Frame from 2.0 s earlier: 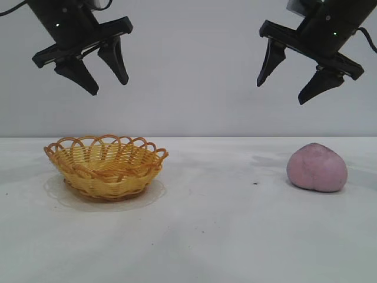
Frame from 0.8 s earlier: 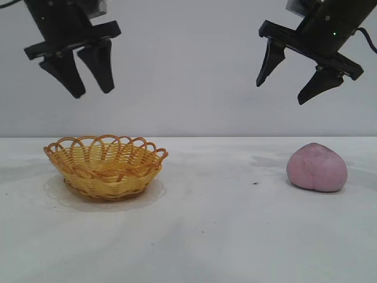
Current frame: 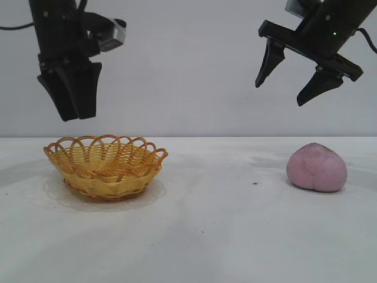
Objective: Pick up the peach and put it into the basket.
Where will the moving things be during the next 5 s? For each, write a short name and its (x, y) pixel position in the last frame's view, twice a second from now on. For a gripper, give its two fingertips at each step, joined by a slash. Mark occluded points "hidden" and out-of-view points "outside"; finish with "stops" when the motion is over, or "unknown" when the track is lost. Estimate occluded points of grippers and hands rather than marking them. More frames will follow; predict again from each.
yellow wicker basket: (105, 167) (105, 167) (108, 166) (126, 155) (171, 110) (192, 129) (189, 150) (190, 165) stops
left gripper: (69, 120)/(88, 117) (81, 140)/(97, 140) (80, 145)/(94, 148) (87, 138)/(94, 139) (107, 105)/(115, 100) (125, 133)/(133, 123) (122, 150)/(133, 143) (122, 163)/(139, 152) (109, 161)/(145, 137) (61, 130)/(96, 119) (18, 117)/(51, 115)
right gripper: (257, 87)/(299, 105) (257, 87)/(299, 105) (256, 87)/(298, 105) (256, 87)/(298, 105) (257, 87)/(298, 104) (256, 87)/(298, 105) (256, 87)/(298, 105) (256, 88)/(298, 106) (255, 90)/(297, 107) (261, 90)/(304, 106) (274, 93)/(319, 111)

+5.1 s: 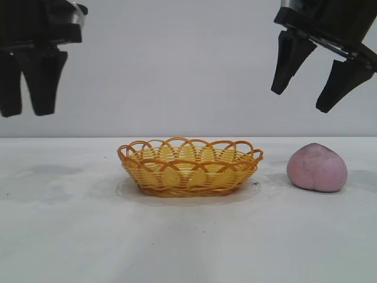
right gripper: (276, 93)/(322, 111) (273, 91)/(318, 105) (272, 88)/(316, 102) (270, 88)/(315, 102) (270, 87)/(315, 101) (269, 87)/(314, 101) (270, 87)/(314, 101) (270, 87)/(314, 102) (276, 92)/(320, 106) (299, 108)/(338, 117) (295, 128)/(335, 131)

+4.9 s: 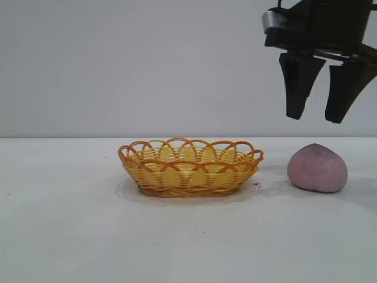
pink peach: (317, 168) (317, 170) (309, 153) (279, 102) (227, 126) (191, 152) (190, 155) (188, 158) stops
right gripper: (293, 118)/(334, 122) (302, 159)/(336, 157) (304, 149)/(322, 142) (278, 94)/(293, 86) (226, 121)/(241, 113) (185, 146)/(205, 141) (186, 124)/(216, 121) (189, 99)/(230, 98) (252, 84)/(293, 83) (339, 83)/(376, 81) (357, 48)/(376, 47)

